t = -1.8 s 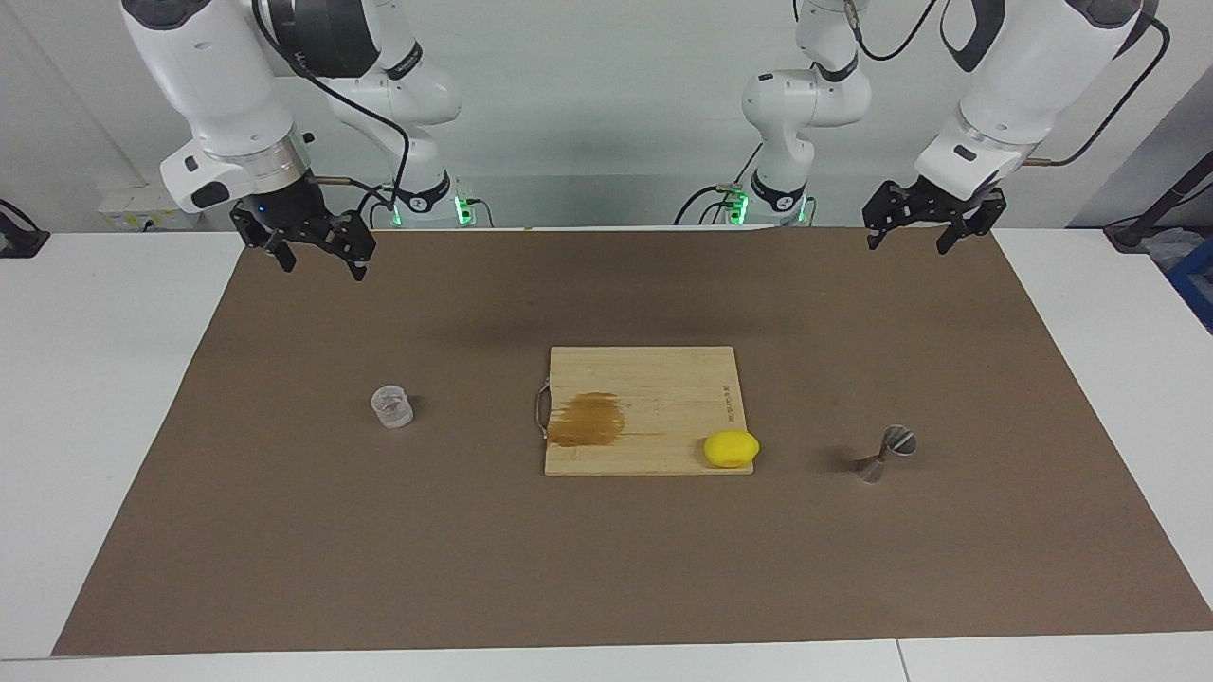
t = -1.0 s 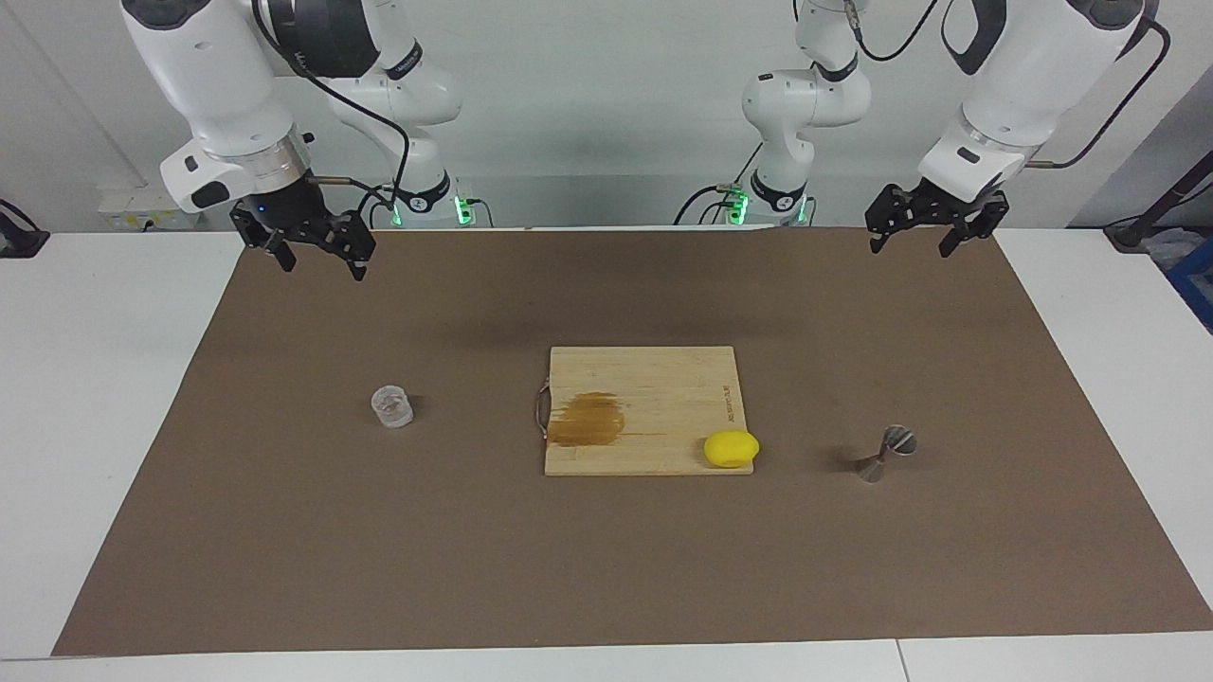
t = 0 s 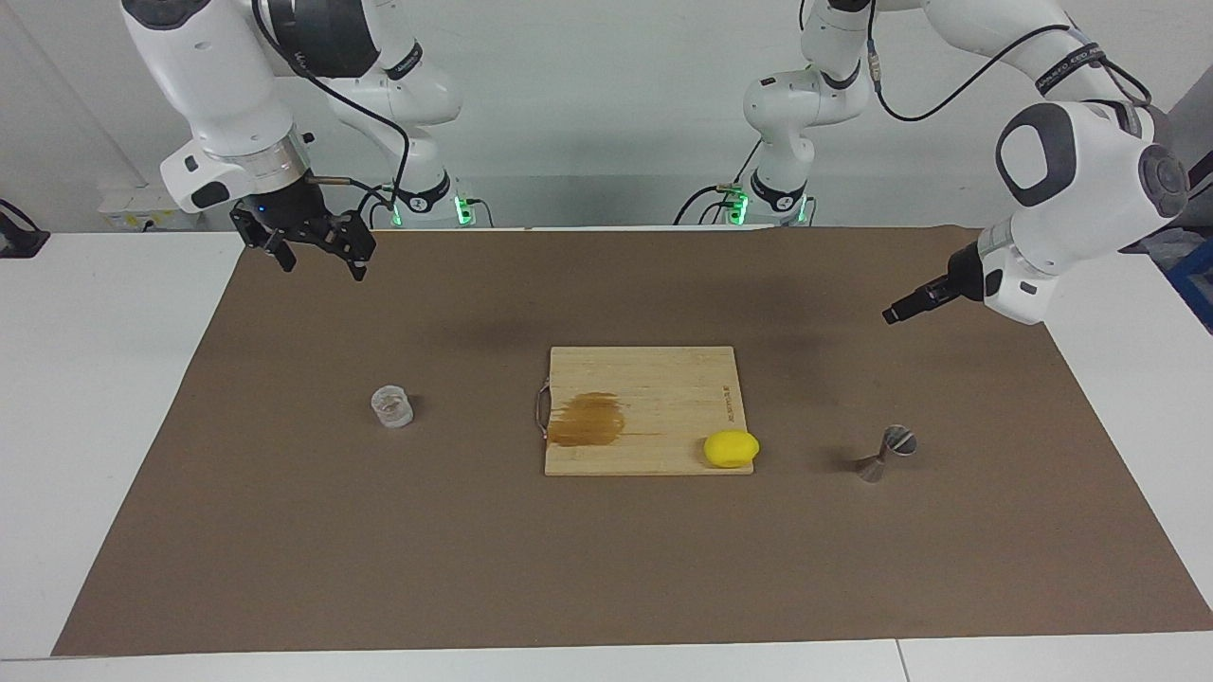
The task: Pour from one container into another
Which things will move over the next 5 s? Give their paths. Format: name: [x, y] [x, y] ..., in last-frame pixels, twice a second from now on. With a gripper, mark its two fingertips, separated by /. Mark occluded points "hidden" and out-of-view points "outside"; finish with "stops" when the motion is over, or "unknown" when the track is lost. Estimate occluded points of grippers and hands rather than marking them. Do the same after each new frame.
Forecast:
robot's left gripper: [890, 318]/[928, 299] [914, 367]/[914, 326] [943, 398]/[909, 354] [939, 418]/[891, 379] [939, 435]/[885, 401] [930, 444]/[875, 412] [927, 448]/[872, 418] [928, 453]/[875, 426] [927, 455]/[878, 431] [921, 456]/[876, 434] [910, 456]/[880, 441]

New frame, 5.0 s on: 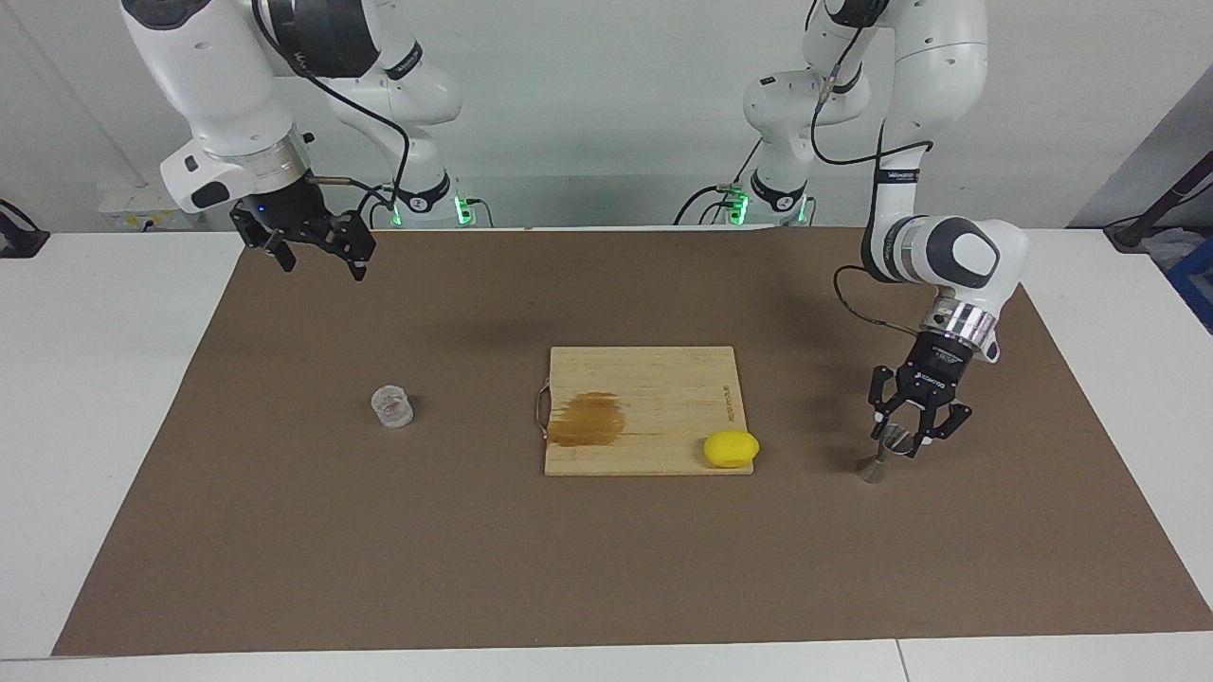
metal jigger: [885, 453] [871, 453] [817, 433] [716, 402] [645, 386] [619, 379] [601, 390] stops
robot's left gripper: [910, 456]/[880, 441] [900, 456]/[870, 437] [846, 432]/[818, 408] [735, 401]/[713, 375] [652, 385]/[632, 362] [621, 378]/[603, 356] [604, 395]/[586, 372] [602, 399]/[585, 376] [599, 398]/[582, 375] [612, 403]/[580, 360] [600, 390]/[571, 345]
robot's right gripper: [293, 266]/[359, 275] [293, 266]/[359, 275] [293, 266]/[359, 275] [297, 266]/[359, 276] [309, 275]/[350, 304] [311, 337]/[318, 382] [315, 384]/[309, 432] [336, 398]/[327, 446] [363, 394]/[357, 439] [377, 395]/[373, 438] [392, 396]/[386, 438]

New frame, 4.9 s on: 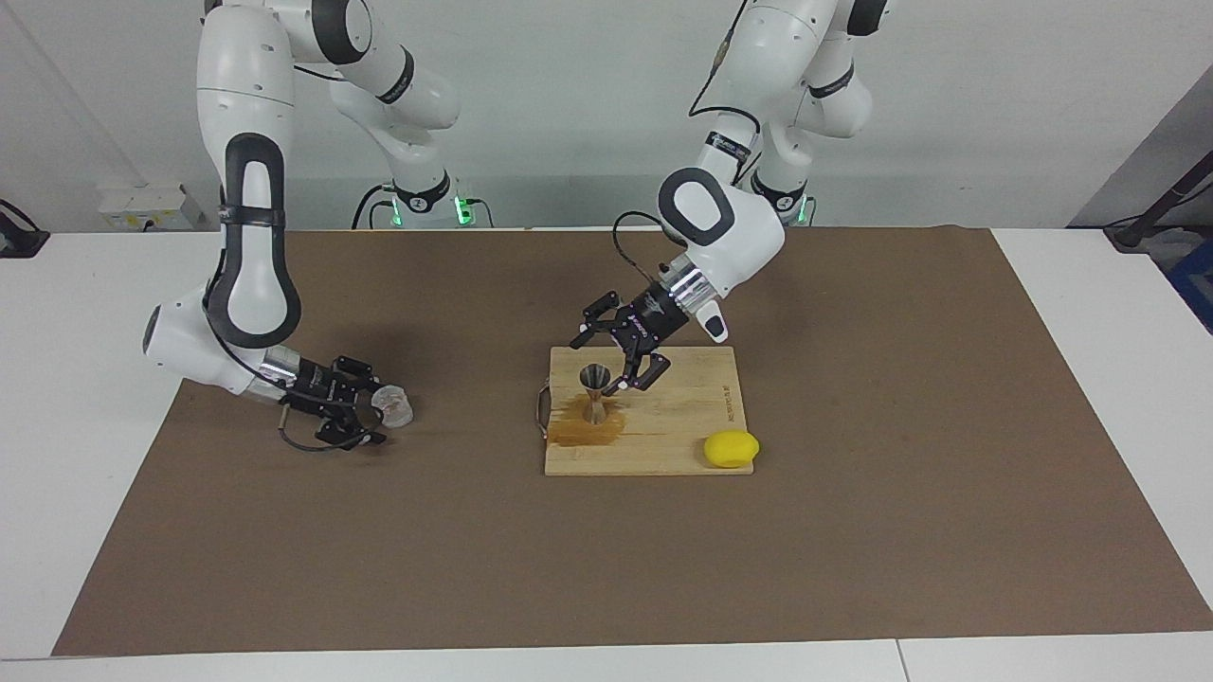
small clear glass: [392, 405] [392, 405] [392, 409] [421, 410] [479, 402] [539, 393] [559, 388] stops
robot's left gripper: [604, 395]/[573, 351] [614, 385]/[596, 338] [668, 380]/[673, 339] [738, 386]/[753, 351] [817, 377]/[855, 356] [889, 345]/[941, 336] [891, 299]/[952, 299] [881, 259]/[946, 262] [882, 254]/[947, 257] [889, 243]/[953, 244] [890, 244]/[954, 244]
robot's right gripper: [390, 396]/[384, 439] [395, 398]/[389, 438] [403, 406]/[399, 430] [422, 405]/[417, 431] [486, 401]/[483, 428] [538, 391]/[538, 418] [553, 388]/[556, 414] [548, 383]/[554, 409] [551, 381]/[559, 405] stops

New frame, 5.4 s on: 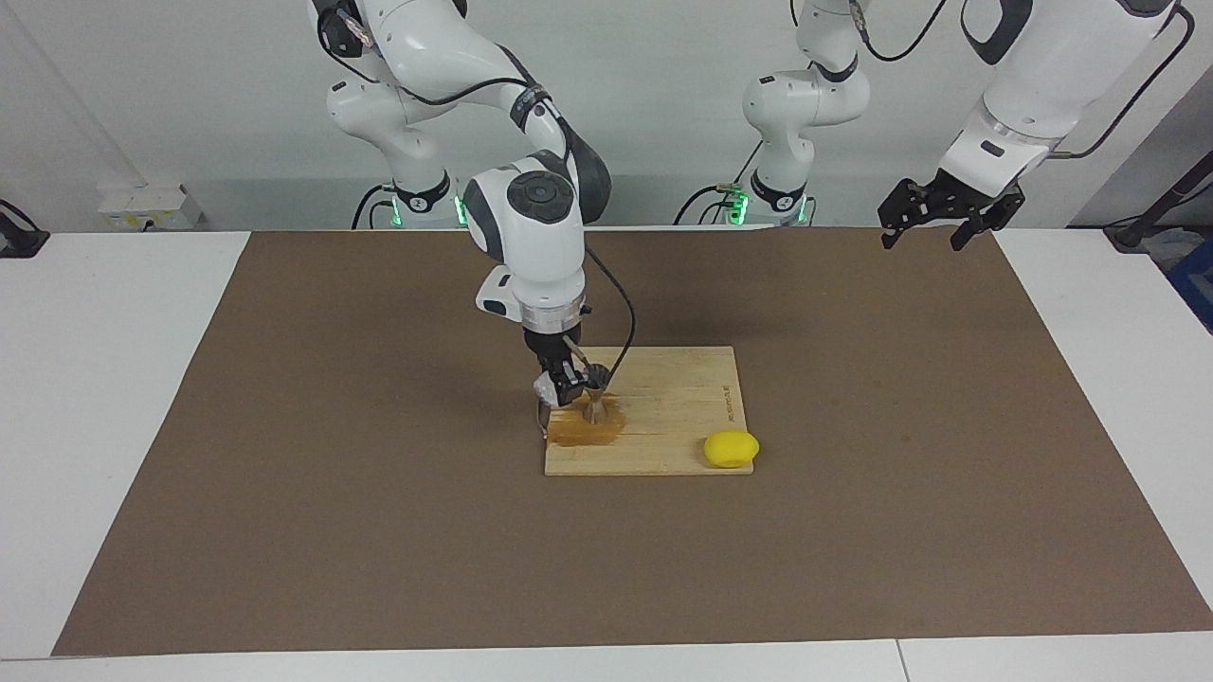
small clear glass: [557, 385] [558, 385] [559, 385] [531, 396] [458, 407] [406, 400] [387, 395] stops
robot's right gripper: [550, 380]/[563, 402] [552, 379]/[565, 402] [553, 379]/[562, 403] [534, 390]/[535, 418] [459, 406]/[455, 433] [410, 391]/[408, 415] [394, 391]/[393, 413] [377, 380]/[378, 421] [328, 361]/[344, 396] [345, 329]/[393, 345] [325, 282]/[386, 294]

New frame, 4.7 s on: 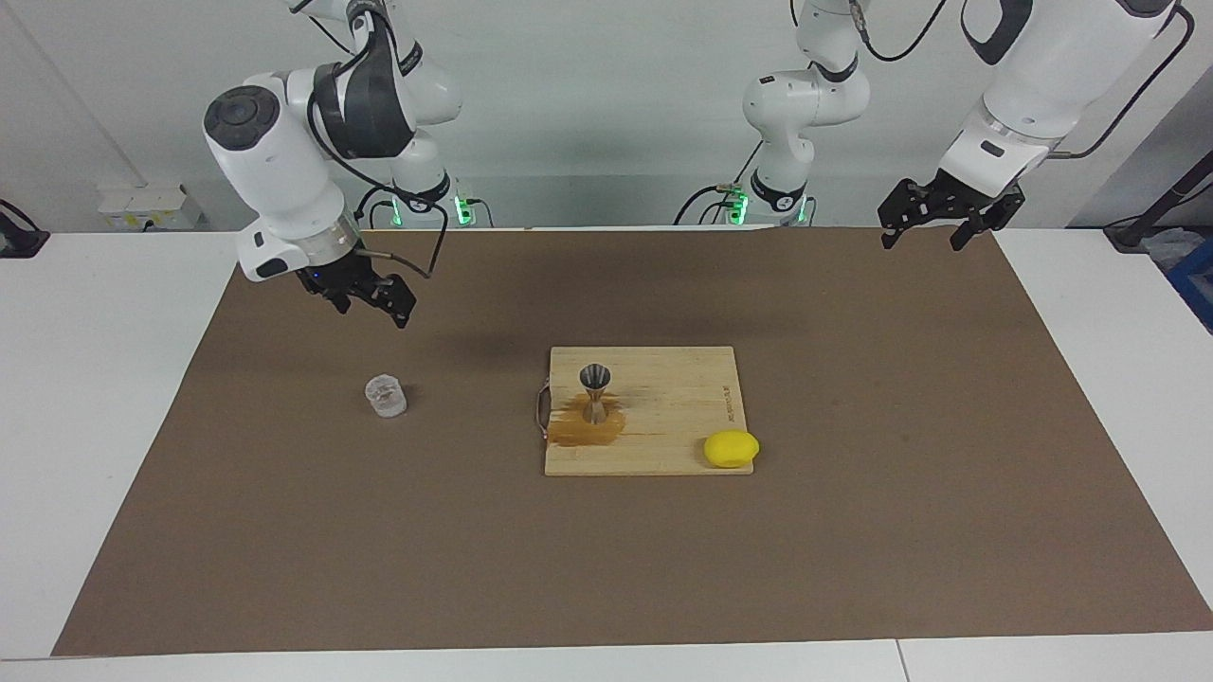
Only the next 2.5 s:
robot's right gripper: [348, 310]/[402, 324] [309, 265]/[372, 278] [291, 248]/[357, 258] stops

